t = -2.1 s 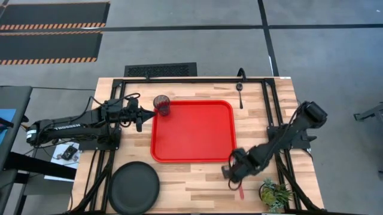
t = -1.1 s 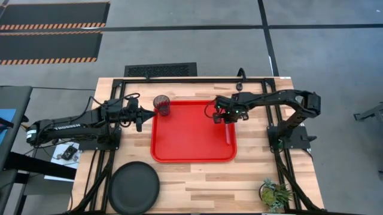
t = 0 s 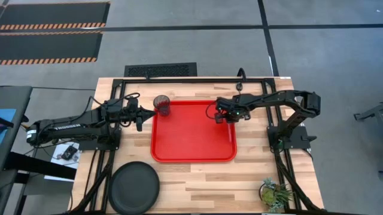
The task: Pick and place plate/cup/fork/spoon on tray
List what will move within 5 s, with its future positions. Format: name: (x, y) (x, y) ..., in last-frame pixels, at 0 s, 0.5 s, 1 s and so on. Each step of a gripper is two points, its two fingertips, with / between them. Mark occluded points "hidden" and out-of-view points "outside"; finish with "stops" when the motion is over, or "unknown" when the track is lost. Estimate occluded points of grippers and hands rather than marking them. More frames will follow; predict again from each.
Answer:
robot's right gripper: (228, 122)/(228, 121) (229, 123)/(230, 123) (224, 124)/(227, 123) (220, 123)/(224, 122) (220, 117)/(224, 116) (222, 121)/(225, 120) (223, 131)/(227, 130) (227, 133)/(228, 133) (239, 131)/(239, 131) (231, 131)/(232, 130) (226, 134)/(230, 133)

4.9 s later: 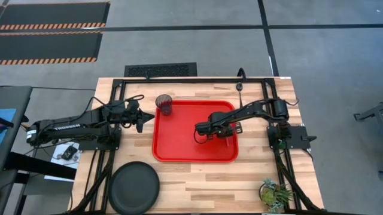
pink-handled fork: (226, 130) (226, 130) (226, 130) (226, 130) (226, 128) (207, 108) (191, 87) (184, 86) (178, 85) (172, 85) (171, 90)
robot's left gripper: (154, 116)/(154, 116) (154, 117)/(154, 117) (153, 117)/(153, 117) (153, 115)/(153, 115) (153, 115)/(153, 115) (157, 110)/(157, 110) (169, 98)/(172, 101) (176, 97)/(180, 103) (178, 98)/(179, 103) (178, 100)/(178, 101) (174, 115)/(174, 116)
robot's right gripper: (226, 134)/(229, 134) (220, 133)/(227, 131) (220, 120)/(222, 120) (216, 120)/(223, 120) (219, 118)/(219, 118) (205, 95)/(205, 95) (190, 75)/(190, 75) (178, 71)/(178, 71) (173, 73)/(173, 73) (173, 77)/(175, 76) (182, 102)/(182, 97)

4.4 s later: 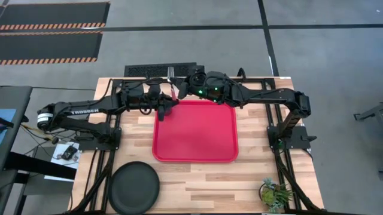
pink-handled fork: (172, 84) (171, 89) (170, 94) (170, 98) (173, 99) (175, 98) (177, 95) (194, 93) (218, 110) (228, 123) (228, 124)
robot's left gripper: (178, 101)/(178, 101) (176, 114)/(176, 114) (173, 118)/(172, 118) (167, 119)/(166, 119) (171, 118)/(170, 118) (172, 118)/(171, 118) (174, 115)/(171, 116) (173, 107)/(169, 110) (163, 95)/(163, 97) (157, 96)/(157, 97) (157, 98)/(157, 98)
robot's right gripper: (171, 77)/(172, 76) (184, 101)/(184, 96) (169, 106)/(167, 100) (170, 105)/(167, 101) (169, 106)/(165, 100) (169, 105)/(167, 102) (170, 104)/(169, 102) (186, 91)/(186, 90) (220, 113)/(221, 112) (228, 126)/(229, 126) (227, 123)/(229, 123)

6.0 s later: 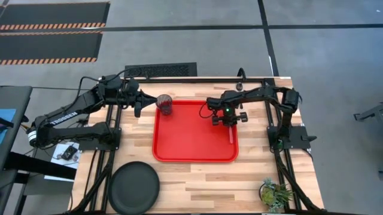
robot's left gripper: (156, 99)/(156, 100) (156, 99)/(156, 100) (156, 99)/(156, 100) (156, 99)/(156, 100) (156, 99)/(156, 100) (156, 99)/(156, 100) (156, 99)/(156, 100) (156, 99)/(156, 100) (156, 99)/(156, 100) (155, 98)/(156, 99) (147, 99)/(147, 99)
robot's right gripper: (229, 127)/(231, 127) (228, 127)/(231, 127) (228, 128)/(231, 128) (229, 131)/(231, 131) (229, 132)/(232, 132) (230, 132)/(232, 131) (230, 132)/(233, 132) (229, 132)/(233, 132) (228, 131)/(233, 131) (217, 120)/(218, 120) (212, 109)/(212, 109)

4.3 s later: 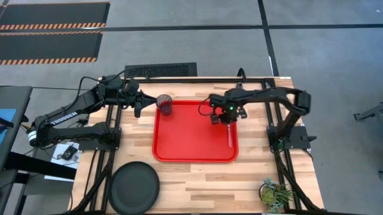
robot's left gripper: (156, 99)/(156, 100) (148, 95)/(148, 95) (149, 119)/(149, 119) (154, 138)/(154, 138) (161, 149)/(161, 149) (167, 154)/(167, 154) (166, 158)/(166, 158) (166, 163)/(166, 163) (165, 160)/(165, 160) stops
robot's right gripper: (224, 125)/(227, 125) (210, 112)/(211, 111) (212, 117)/(213, 117) (214, 117)/(214, 116) (217, 119)/(217, 118) (218, 119)/(219, 119) (218, 120)/(218, 120) (218, 121)/(218, 121) (232, 149)/(232, 149) (232, 158)/(232, 158) (230, 156)/(230, 156)

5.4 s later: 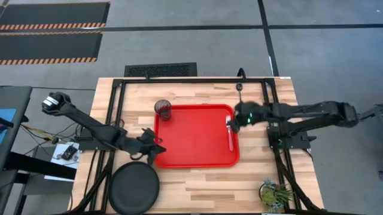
black spoon: (240, 96) (240, 96) (240, 96) (240, 96) (240, 96) (235, 105) (227, 128) (224, 133) stops
robot's left gripper: (166, 150)/(166, 150) (158, 136)/(158, 136) (155, 126)/(155, 126) (151, 123)/(151, 123) (150, 121)/(150, 121) (148, 118)/(148, 118) (144, 116)/(144, 116) stops
robot's right gripper: (227, 123)/(227, 123) (236, 99)/(238, 99) (239, 94)/(243, 94) (237, 95)/(241, 95) (239, 95)/(239, 95) (234, 102)/(234, 102) (225, 129)/(225, 129) (222, 134)/(222, 134) stops

